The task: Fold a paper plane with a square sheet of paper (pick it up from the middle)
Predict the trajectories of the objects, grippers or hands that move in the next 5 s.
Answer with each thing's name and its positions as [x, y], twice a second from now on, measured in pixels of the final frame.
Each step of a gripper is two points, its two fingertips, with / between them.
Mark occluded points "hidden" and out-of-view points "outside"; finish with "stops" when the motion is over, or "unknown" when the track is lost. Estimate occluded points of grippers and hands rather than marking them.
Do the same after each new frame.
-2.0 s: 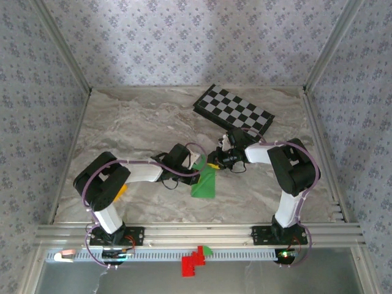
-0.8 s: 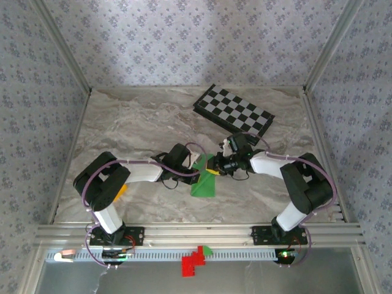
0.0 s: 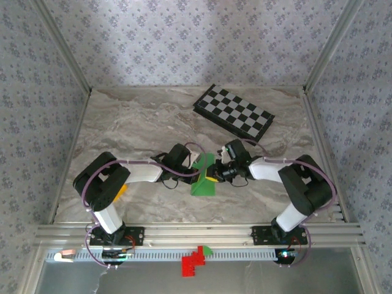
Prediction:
robot's right gripper: [205, 176]/[207, 177] [196, 188]/[196, 188] [193, 188]/[193, 188] [192, 188]/[192, 188] [194, 190]/[194, 190] [194, 189]/[194, 189] [195, 190]/[195, 190] [197, 185]/[197, 185] stops

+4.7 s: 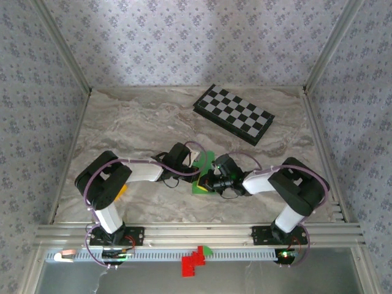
robot's right gripper: [198, 185]/[198, 185] [193, 189]/[193, 189] [193, 188]/[193, 188] [194, 190]/[194, 190] [193, 186]/[194, 186] [194, 189]/[194, 189] [206, 173]/[207, 173] [204, 173]/[204, 173] [204, 175]/[204, 175] stops

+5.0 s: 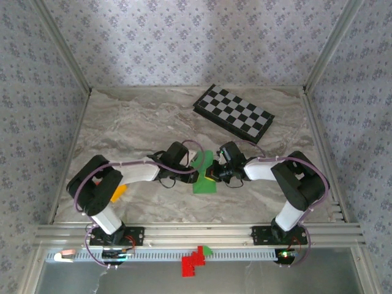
robot's left gripper: [192, 176]/[197, 177] [202, 184]/[202, 184] [202, 185]/[202, 185] [202, 185]/[203, 185] [199, 188]/[199, 189] [190, 196]/[190, 196] [200, 179]/[200, 179] [198, 183]/[198, 183] stops

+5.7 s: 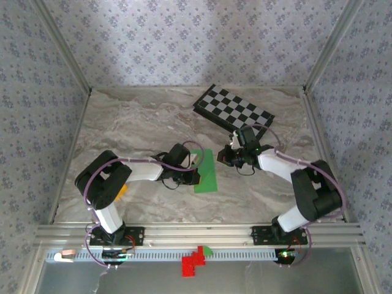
green paper sheet: [204, 171] [203, 171] [203, 170] [203, 169] [203, 168] [203, 168] [203, 170] [204, 170] [215, 165] [217, 169] [212, 174]
robot's left gripper: [199, 182]/[199, 182] [198, 180]/[198, 180] [198, 174]/[198, 174] [199, 174]/[199, 174] [199, 174]/[199, 174] [199, 174]/[199, 174] [199, 174]/[199, 174] [198, 174]/[200, 174] [188, 152]/[196, 150] [168, 161]/[176, 158] [169, 163]/[176, 160]
robot's right gripper: [217, 160]/[218, 160] [210, 172]/[210, 172] [212, 182]/[217, 183] [209, 189]/[217, 190] [204, 180]/[211, 181] [206, 180]/[213, 182] [208, 180]/[214, 182] [213, 182]/[213, 182] [226, 163]/[226, 163] [213, 184]/[213, 184] [204, 190]/[208, 187]

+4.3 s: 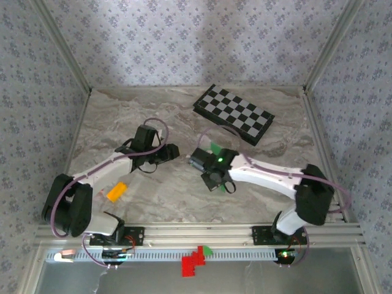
green paper sheet: [219, 167] [213, 173] [212, 175] [211, 177] [210, 177] stops
robot's left gripper: [171, 156]/[178, 153] [168, 163]/[175, 160] [183, 163]/[188, 161] [207, 163]/[209, 162] [202, 165]/[203, 165] stops
robot's right gripper: [217, 178]/[217, 178] [209, 186]/[211, 185] [204, 190]/[210, 188] [210, 184]/[216, 182] [203, 198]/[211, 189] [203, 201]/[210, 190] [205, 197]/[210, 187] [203, 190]/[209, 182] [207, 191]/[208, 189] [206, 188]/[207, 188] [202, 186]/[202, 186]

